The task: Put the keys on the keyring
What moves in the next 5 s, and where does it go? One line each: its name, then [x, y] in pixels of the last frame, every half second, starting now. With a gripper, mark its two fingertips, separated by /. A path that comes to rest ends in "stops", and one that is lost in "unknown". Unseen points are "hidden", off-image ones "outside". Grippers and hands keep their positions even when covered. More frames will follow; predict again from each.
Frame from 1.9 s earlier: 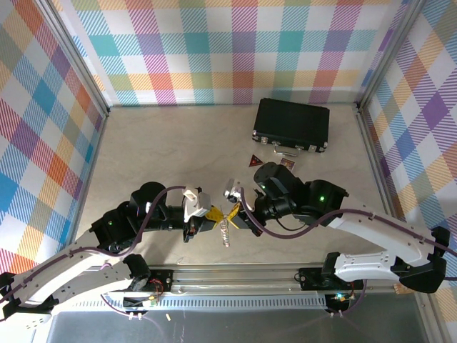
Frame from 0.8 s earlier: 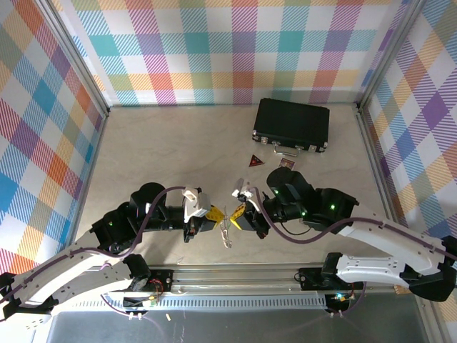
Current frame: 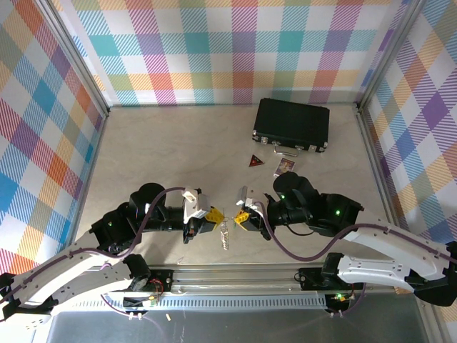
metal keyring holder with rings: [224, 230] [226, 230] [226, 230] [226, 230] [227, 230] [227, 230] [231, 230] stops
robot's right gripper: [236, 220]/[236, 220] [235, 219]/[235, 219] [234, 220]/[234, 219] [236, 219]/[236, 219] [235, 219]/[235, 219] [235, 220]/[235, 219] [237, 220]/[237, 220] [245, 221]/[246, 220] [243, 221]/[243, 221] stops

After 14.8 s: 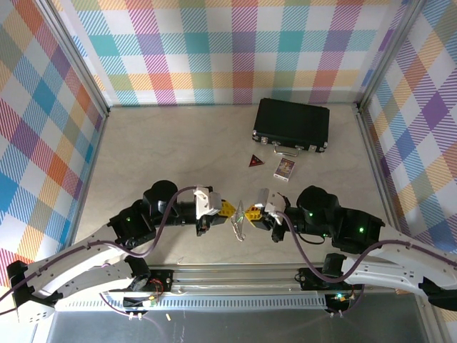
metal keyring holder with rings: [239, 221] [227, 231] [228, 231] [227, 227] [229, 228] [227, 232] stops
key with green tag: [242, 218] [241, 224] [236, 224] stops
robot's left gripper: [234, 210]/[234, 211] [226, 214]/[226, 214] [225, 216]/[225, 217] stops
robot's right gripper: [246, 214]/[246, 214] [243, 221]/[243, 221] [236, 222]/[236, 221] stops

